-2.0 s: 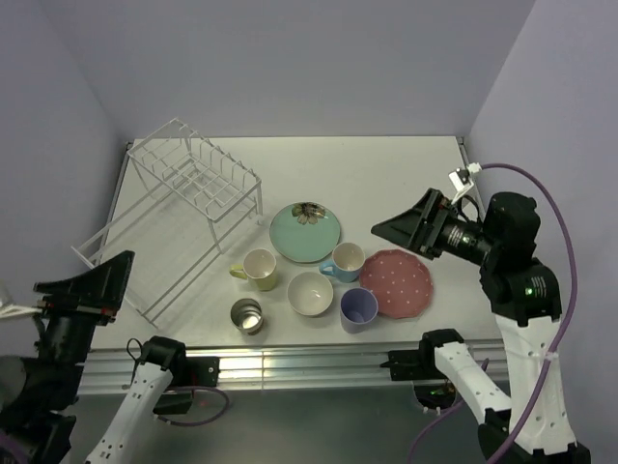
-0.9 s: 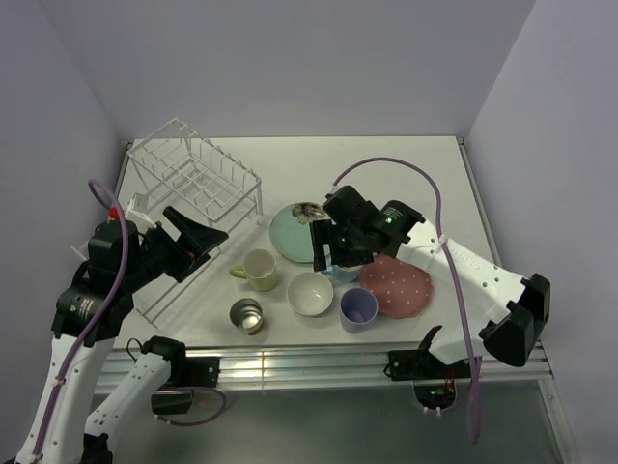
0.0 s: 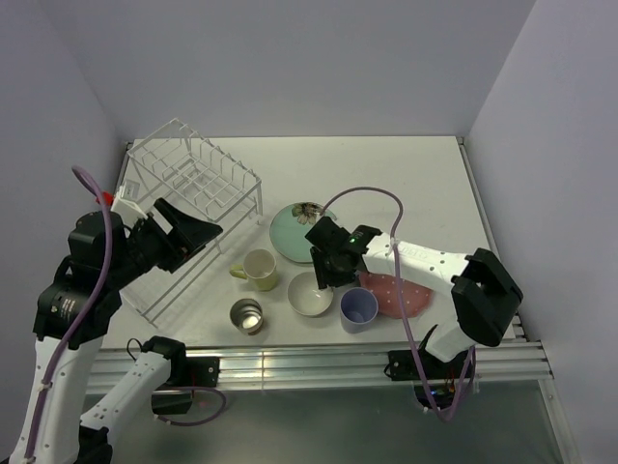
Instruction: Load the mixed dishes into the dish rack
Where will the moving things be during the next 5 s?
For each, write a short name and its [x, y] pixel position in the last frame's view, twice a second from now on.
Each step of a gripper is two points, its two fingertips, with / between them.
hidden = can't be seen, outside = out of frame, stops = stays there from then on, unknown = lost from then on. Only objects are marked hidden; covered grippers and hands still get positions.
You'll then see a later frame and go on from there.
cream bowl with orange flower: [310, 294] [305, 293] [303, 278] [295, 249] [282, 240] [275, 240] [269, 235] [270, 236] [267, 239] stops
robot's left gripper: [204, 243]/[220, 226] [206, 244]/[222, 228] [214, 238]/[233, 222] [238, 248]/[248, 225] [241, 248]/[250, 225] [248, 246]/[254, 220] [250, 248]/[257, 221] [249, 249]/[258, 224] [247, 252]/[257, 228] stops
robot's right gripper: [321, 287]/[336, 284] [327, 289]/[327, 289] [331, 277]/[331, 277] [314, 241]/[314, 241] [295, 242]/[295, 242] [290, 244]/[290, 244] [285, 239]/[285, 239] stops

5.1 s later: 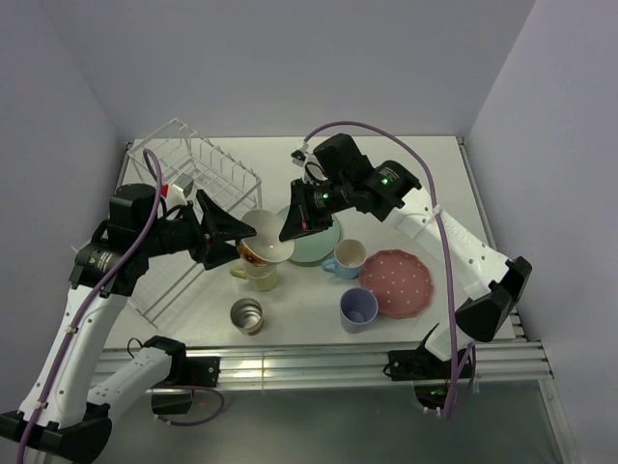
cream bowl with orange flower: [266, 238] [264, 243] [262, 246] [249, 257] [219, 256] [202, 257] [185, 254] [167, 248] [156, 249] [153, 254] [151, 257]
robot's left gripper: [246, 251]/[255, 231] [244, 253]/[253, 234] [242, 259]/[252, 240] [227, 268]/[242, 249] [199, 266]/[220, 248] [187, 269]/[210, 250] [168, 263]/[190, 243] [152, 253]/[175, 233] [139, 256]/[160, 234] [141, 261]/[159, 240] [131, 267]/[146, 244]
robot's right gripper: [282, 238]/[282, 238] [279, 239]/[283, 239] [273, 239]/[290, 238] [291, 222]/[311, 223] [300, 226]/[320, 226] [302, 231]/[321, 232] [302, 235]/[320, 235] [302, 237]/[319, 238] [302, 238]/[319, 238] [305, 235]/[322, 236] [311, 234]/[328, 237]

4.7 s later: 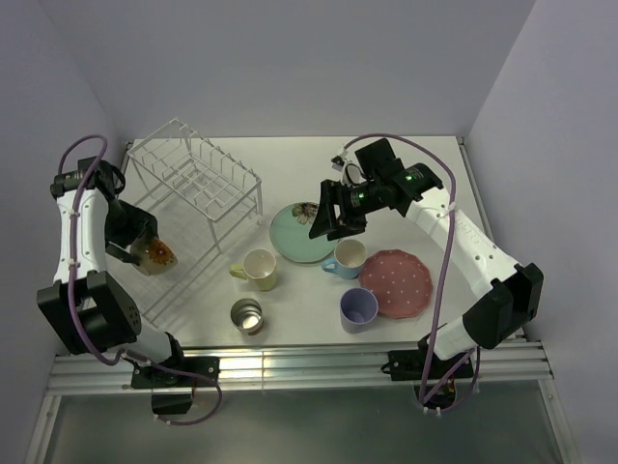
cream bowl with orange flower: [154, 255] [148, 259] [161, 247] [151, 228] [132, 231] [127, 235] [125, 257] [130, 259] [133, 260] [135, 259] [141, 258]
robot's left gripper: [138, 263]/[155, 240] [134, 268]/[148, 245] [148, 256]/[159, 232] [140, 237]/[149, 212] [117, 236]/[133, 214] [117, 232]/[140, 216] [109, 258]/[134, 244] [113, 261]/[137, 248] [118, 260]/[141, 248] [118, 259]/[141, 248] [120, 256]/[151, 241]

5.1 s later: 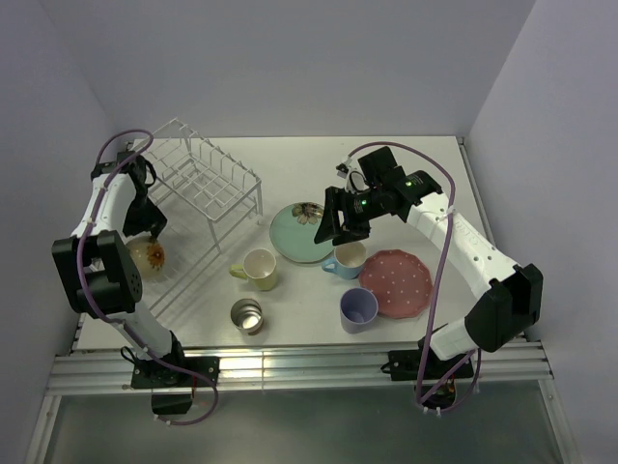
cream bowl with orange flower: [143, 257] [158, 251] [163, 248] [177, 231] [199, 205] stops
yellow-green mug: [258, 270] [258, 270] [258, 270] [258, 270] [258, 270] [258, 270] [258, 270] [258, 270] [263, 264] [287, 238] [273, 213]
robot's left gripper: [122, 255]/[152, 239] [122, 247]/[150, 226] [143, 236]/[143, 236] [155, 236]/[155, 236] [184, 203]/[184, 203] [162, 223]/[169, 208] [145, 229]/[156, 206] [162, 252]/[173, 230] [162, 249]/[174, 229] [181, 244]/[192, 219] [191, 235]/[202, 219]
robot's right gripper: [316, 240]/[333, 243] [316, 240]/[333, 243] [316, 240]/[334, 242] [317, 240]/[335, 242] [319, 241]/[337, 243] [320, 242]/[338, 244] [288, 265]/[312, 263] [269, 261]/[291, 259] [279, 263]/[280, 263] [301, 245]/[303, 245] [280, 227]/[281, 229]

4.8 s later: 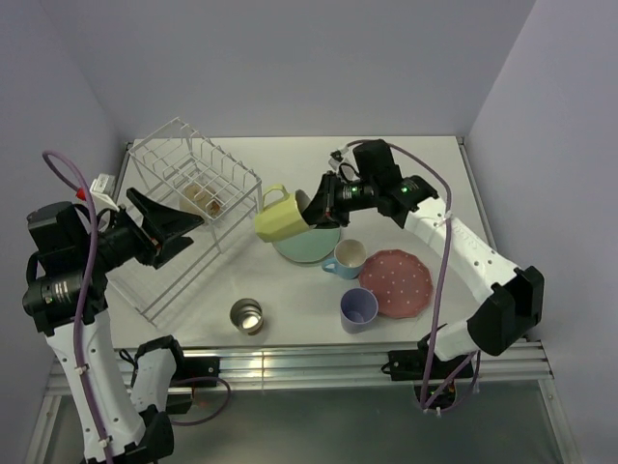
yellow-green mug: [284, 216] [260, 211] [241, 207] [234, 206] [224, 202] [218, 197] [215, 195] [213, 195] [212, 195] [211, 198] [211, 201]
robot's left gripper: [191, 238]/[200, 217] [188, 223]/[199, 209] [191, 207]/[198, 200] [199, 203]/[197, 197] [201, 201]/[199, 196] [201, 201]/[202, 196] [201, 201]/[202, 194] [201, 202]/[202, 193] [201, 202]/[202, 195] [200, 206]/[203, 198] [200, 209]/[205, 199]
robot's right gripper: [296, 224]/[298, 225] [264, 222]/[264, 224] [246, 225]/[246, 227] [242, 224]/[242, 226] [228, 219]/[228, 221] [222, 213]/[222, 216] stops

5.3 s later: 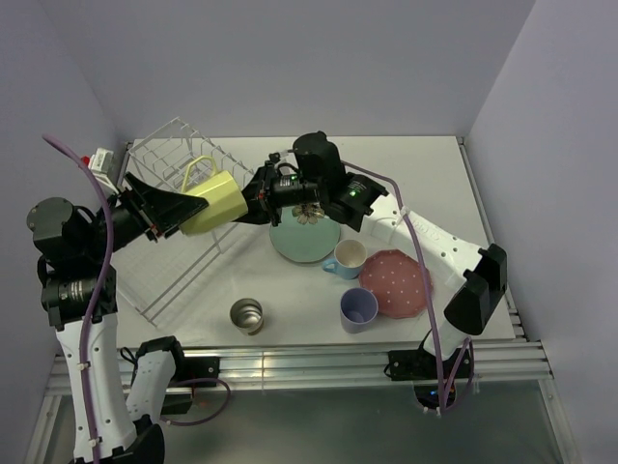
yellow-green mug: [211, 201] [211, 196] [215, 201] [214, 197] [193, 169] [144, 152] [126, 204] [148, 234] [147, 213] [153, 207] [152, 214]
robot's left gripper: [201, 209]/[205, 200] [201, 203]/[204, 194] [208, 208]/[207, 199] [208, 204]/[206, 194] [184, 173]/[189, 157] [113, 163]/[125, 133] [101, 221]/[116, 188] [134, 247]/[147, 218] [134, 224]/[149, 198] [140, 217]/[156, 193] [140, 226]/[155, 202]
robot's right gripper: [220, 212]/[221, 215] [219, 208]/[220, 211] [217, 189]/[225, 211] [241, 194]/[250, 220] [300, 199]/[308, 221] [308, 230]/[323, 242] [313, 234]/[328, 243] [322, 230]/[338, 240] [340, 222]/[356, 234] [352, 220]/[368, 234] [353, 220]/[369, 234]

